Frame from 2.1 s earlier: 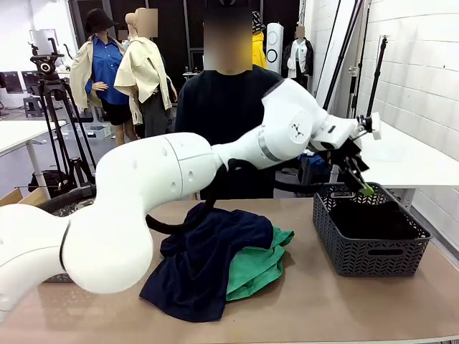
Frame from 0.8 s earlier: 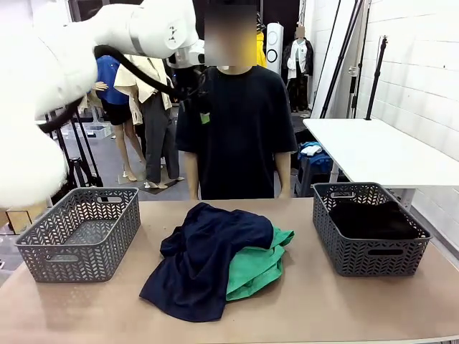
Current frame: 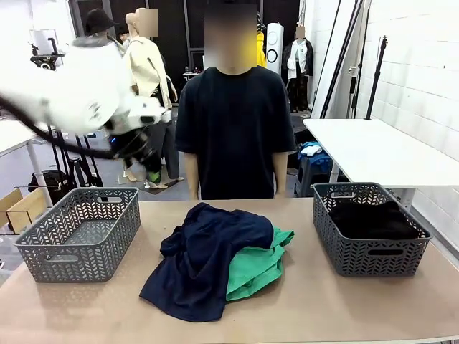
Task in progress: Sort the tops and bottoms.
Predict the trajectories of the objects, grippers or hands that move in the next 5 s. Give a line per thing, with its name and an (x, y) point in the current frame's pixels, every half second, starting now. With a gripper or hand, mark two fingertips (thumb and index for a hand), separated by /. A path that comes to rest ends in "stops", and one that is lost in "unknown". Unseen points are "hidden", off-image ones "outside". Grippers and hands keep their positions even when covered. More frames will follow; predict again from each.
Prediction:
robot's left gripper: (152, 180)/(129, 169) (130, 212)/(104, 198) (128, 215)/(103, 201) (128, 215)/(103, 201) (128, 215)/(103, 201) (107, 198)/(80, 186) (68, 184)/(35, 173) (71, 184)/(39, 173) stops
robot's right gripper: outside outside outside outside outside outside/(427, 179) (383, 97)/(357, 107) (304, 92)/(288, 100) (261, 155)/(252, 164) (242, 198)/(238, 211) (241, 220)/(240, 235)

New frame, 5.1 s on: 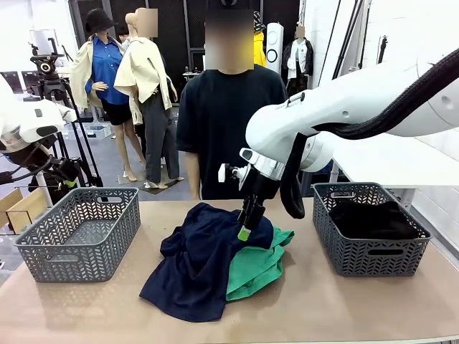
navy blue garment: (206, 259) (206, 259) (206, 259) (206, 259) (208, 253) (216, 237) (226, 220) (227, 224) (225, 234) stops
green drawstring shorts: (250, 259) (250, 259) (250, 259) (251, 259) (252, 250) (258, 235) (269, 224) (271, 229) (270, 236) stops
robot's right gripper: (241, 223)/(241, 238) (243, 230)/(244, 247) (240, 233)/(241, 245) (241, 238)/(241, 240) (243, 226)/(243, 226) (251, 192)/(251, 192) (255, 164)/(255, 165) (249, 172)/(249, 174) (249, 171)/(248, 179) (249, 181)/(249, 183) (253, 186)/(255, 196)

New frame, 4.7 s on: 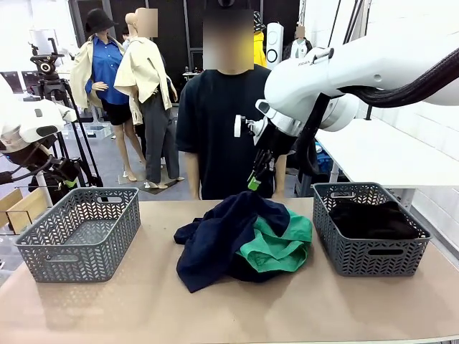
navy blue garment: (225, 234) (225, 234) (225, 234) (225, 234) (226, 232) (241, 194) (273, 136) (290, 84) (270, 59) (284, 59) (270, 58)
green drawstring shorts: (270, 236) (270, 236) (270, 236) (270, 236) (270, 236) (275, 231) (277, 225) stops
human hand on the right: outside outside outside outside outside outside outside outside outside (260, 163)/(263, 168) (334, 118)/(343, 123)
robot's right gripper: (251, 184)/(252, 189) (253, 187)/(255, 201) (250, 191)/(253, 210) (248, 197)/(250, 209) (249, 201)/(249, 203) (259, 152)/(259, 153) (276, 71)/(275, 72) (285, 5)/(285, 6) outside stops

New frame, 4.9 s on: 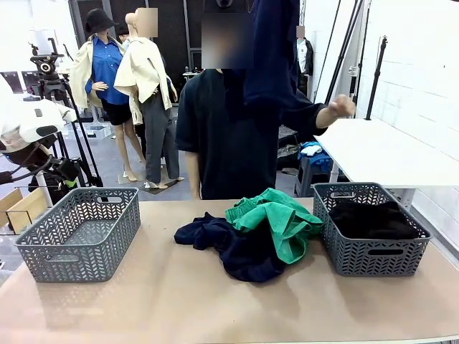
navy blue garment: (267, 57) (283, 59) (283, 58) (283, 58) (271, 57) (297, 64) (345, 95) (370, 148) (370, 183) (366, 194) (366, 196)
human hand on the right: (332, 107)/(340, 110) (341, 159)/(356, 171) (338, 159)/(353, 171) (336, 159)/(351, 170) (335, 156)/(349, 167) (336, 152)/(350, 164) outside (332, 150)/(343, 165) stops
robot's right gripper: outside outside outside outside outside outside (361, 18)/(360, 19) (387, 74)/(386, 75) (382, 135)/(381, 136) (385, 161)/(385, 162) (393, 150)/(384, 162)

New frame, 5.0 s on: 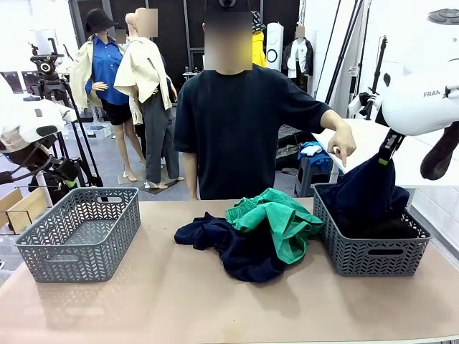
human hand on the right: (332, 153)/(345, 166) (331, 152)/(344, 164) (314, 149)/(317, 154) outside outside outside outside outside outside outside outside
robot's left gripper: (71, 184)/(39, 173) (71, 184)/(39, 173) (71, 184)/(39, 173) (71, 184)/(39, 173) (71, 184)/(39, 173) (114, 168)/(85, 154) (222, 163)/(200, 148) (284, 184)/(264, 170) (284, 181)/(264, 167) (289, 197)/(270, 183) (291, 215)/(273, 201)
robot's right gripper: (393, 150)/(384, 162) (404, 115)/(384, 134) (417, 89)/(394, 108) (417, 88)/(394, 106) (422, 91)/(399, 109) outside outside outside outside stops

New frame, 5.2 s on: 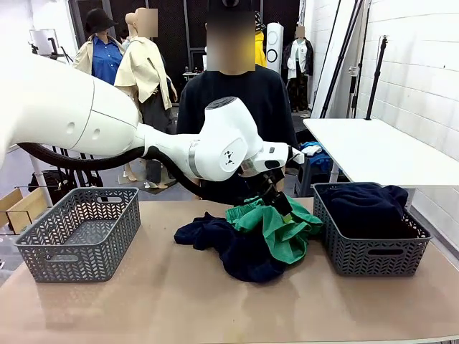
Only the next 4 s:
green drawstring shorts: (277, 223) (276, 224) (275, 224) (275, 224) (274, 218) (268, 189) (257, 135) (240, 113) (225, 101)
robot's left gripper: (287, 220)/(270, 205) (278, 227)/(263, 211) (271, 229)/(256, 212) (269, 228)/(261, 218) (265, 215)/(264, 214) (257, 154)/(256, 154) (246, 61)/(245, 60) outside outside

